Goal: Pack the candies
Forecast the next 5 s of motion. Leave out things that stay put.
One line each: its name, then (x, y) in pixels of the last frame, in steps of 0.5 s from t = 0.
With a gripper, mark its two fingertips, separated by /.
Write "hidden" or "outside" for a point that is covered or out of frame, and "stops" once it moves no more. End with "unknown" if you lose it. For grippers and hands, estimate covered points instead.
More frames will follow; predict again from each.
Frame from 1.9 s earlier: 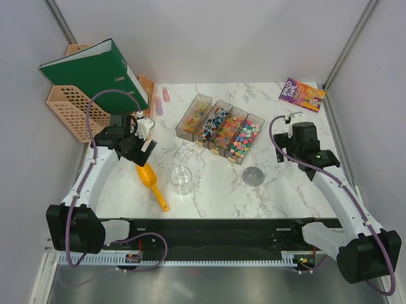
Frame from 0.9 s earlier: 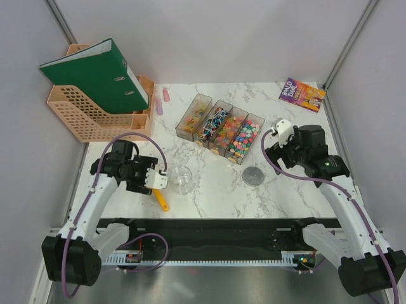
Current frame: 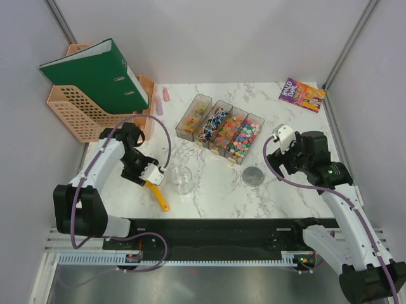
yellow plastic scoop: (152, 184) (152, 184) (153, 182) (152, 173) (162, 155) (188, 131) (207, 123) (211, 123) (215, 123) stops
robot's left gripper: (145, 171)/(137, 182) (149, 182)/(143, 194) (148, 183)/(147, 185) (145, 182)/(145, 182) (158, 158)/(158, 158) (190, 125)/(190, 125) (194, 122)/(194, 122) (193, 125)/(193, 125) (192, 125)/(192, 125) (194, 123)/(194, 123) (197, 123)/(197, 123)
robot's right gripper: (271, 167)/(288, 152) (270, 168)/(287, 153) (270, 167)/(288, 152) (269, 166)/(285, 150) (256, 143)/(270, 125) (223, 120)/(232, 99) (218, 134)/(224, 115) (214, 128)/(220, 111) (216, 126)/(221, 112) (214, 127)/(218, 114) (211, 126)/(214, 114)

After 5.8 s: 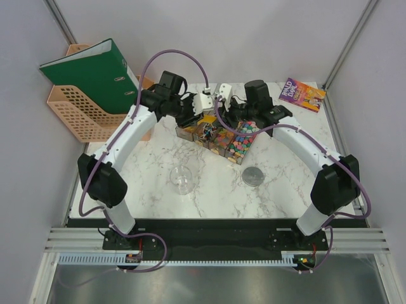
yellow plastic scoop: (217, 122) (238, 108) (275, 100) (285, 109) (282, 115) (281, 116) (280, 124) (270, 132) (260, 139) (259, 143) (257, 148)
clear bin of multicolored star candies: (245, 139) (245, 139) (245, 139) (245, 139) (242, 141) (238, 145) (226, 158) stops
clear bin of orange mixed gummies: (228, 131) (228, 131) (228, 131) (228, 131) (228, 132) (228, 133) (224, 141) stops
clear bin of lollipops: (213, 123) (213, 123) (213, 123) (213, 123) (215, 124) (218, 124) (222, 127) stops
clear bin of yellow gummies: (194, 117) (194, 117) (194, 117) (194, 117) (196, 115) (198, 111) (210, 108) stops
robot's left gripper: (195, 115)/(197, 124) (186, 82)/(195, 96) (220, 111)/(223, 114) (220, 117)/(224, 123) (219, 125)/(221, 128) (221, 126)/(221, 126) (221, 134)/(221, 134) (223, 128)/(223, 132) (194, 116)/(194, 116) (186, 148)/(186, 148) (191, 156)/(191, 156)
robot's right gripper: (214, 123)/(215, 118) (253, 107)/(257, 103) (280, 109)/(285, 105) (291, 122)/(295, 118) (290, 123)/(294, 119) (290, 124)/(294, 119) (291, 130)/(294, 125) (284, 133)/(286, 128) (270, 139)/(271, 134) (267, 142)/(267, 136) (270, 147)/(270, 141)

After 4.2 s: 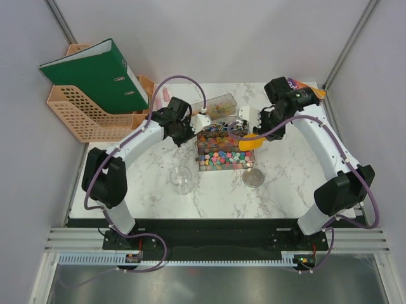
yellow plastic scoop: (259, 139) (260, 147) (253, 148) (247, 150) (243, 153) (238, 156) (233, 157) (227, 160) (221, 160) (217, 160) (216, 160)
clear bin of multicolored star candies: (226, 158) (226, 158) (226, 158) (226, 158) (226, 158) (226, 158) (220, 159) (213, 160) (210, 161) stops
clear bin of orange mixed gummies: (224, 141) (224, 141) (224, 141) (224, 141) (224, 141) (224, 141) (220, 142) (215, 143) stops
robot's left gripper: (186, 141)/(186, 141) (189, 151)/(189, 151) (193, 158)/(193, 158) (194, 159)/(194, 159) (191, 165)/(191, 165) (189, 168)/(189, 168) (187, 163)/(188, 164) (179, 148)/(182, 151) (172, 131)/(176, 135) (168, 127)/(173, 132) (161, 123)/(167, 130)
robot's right gripper: (269, 139)/(269, 133) (269, 147)/(269, 141) (268, 147)/(267, 142) (264, 143)/(262, 137) (258, 146)/(256, 141) (256, 152)/(254, 147) (249, 156)/(248, 151) (238, 161)/(238, 156) (232, 162)/(233, 157) (228, 166)/(229, 161) (227, 166)/(229, 161)

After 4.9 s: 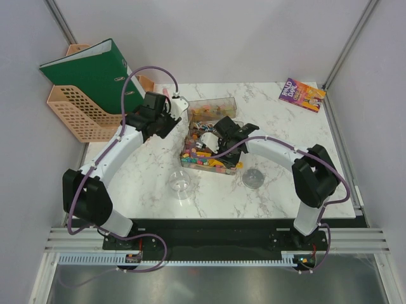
yellow plastic scoop: (216, 160) (218, 160) (219, 160) (217, 160) (215, 160) (212, 158) (210, 152) (208, 154) (206, 167) (203, 172) (200, 174)
robot's left gripper: (162, 124)/(168, 130) (158, 118)/(165, 125) (159, 120)/(166, 127) (159, 120)/(166, 127) (159, 120)/(166, 127) (160, 121)/(166, 127) (151, 107)/(161, 116) (138, 114)/(152, 124) (134, 120)/(149, 129) stops
robot's right gripper: (227, 166)/(229, 161) (229, 165)/(230, 160) (229, 166)/(230, 161) (228, 166)/(229, 161) (226, 167)/(227, 162) (228, 166)/(230, 161) (227, 161)/(229, 155) (231, 159)/(232, 153) (226, 173)/(226, 166) (223, 171)/(222, 165) (220, 169)/(219, 163)

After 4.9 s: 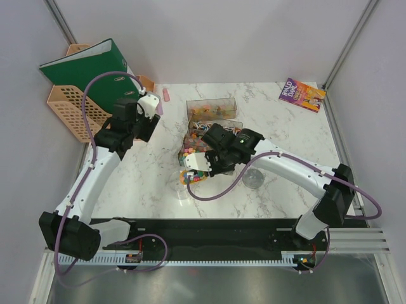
yellow plastic scoop: (200, 174) (199, 175) (200, 167) (203, 147) (201, 138) (201, 136) (200, 135) (199, 136) (199, 136) (197, 134) (204, 123)
robot's left gripper: (132, 120)/(148, 128) (133, 120)/(149, 128) (137, 120)/(153, 129) (168, 132)/(180, 141) (179, 130)/(186, 132) (185, 131)/(185, 131) (180, 130)/(180, 130) (180, 132)/(180, 132) (178, 131)/(178, 131) (178, 130)/(178, 130) (177, 126)/(178, 126)
robot's right gripper: (220, 170)/(219, 163) (219, 169)/(216, 163) (219, 163)/(217, 157) (229, 140)/(230, 133) (224, 142)/(225, 135) (226, 141)/(226, 134) (225, 150)/(228, 136) (225, 150)/(227, 134) (220, 146)/(221, 133) (220, 145)/(221, 133) (220, 137)/(221, 131)

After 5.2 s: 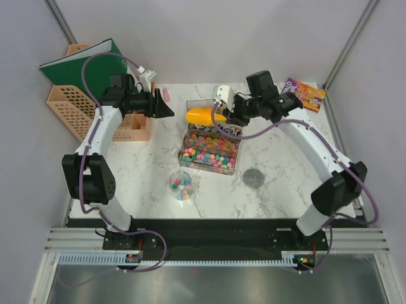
yellow plastic scoop: (208, 117) (237, 122) (244, 131) (248, 133) (250, 133) (249, 132) (245, 133) (240, 135) (235, 136) (232, 137) (229, 138)
clear bin of multicolored star candies: (207, 160) (207, 160) (208, 159) (218, 158) (224, 156) stops
clear bin of orange mixed gummies: (211, 143) (211, 143) (212, 143) (218, 141) (222, 139) stops
robot's left gripper: (168, 113)/(174, 114) (177, 124)/(177, 124) (180, 135)/(180, 135) (190, 151)/(190, 151) (195, 153)/(196, 154) (191, 149)/(195, 152) (186, 145)/(189, 148) stops
robot's right gripper: (227, 121)/(228, 115) (248, 124)/(248, 119) (254, 131)/(254, 126) (255, 132)/(256, 127) (261, 130)/(262, 125) (261, 128)/(261, 122) (254, 126)/(253, 121) (255, 130)/(254, 125) (249, 134)/(248, 130) (242, 137)/(241, 132) (238, 140)/(238, 136)

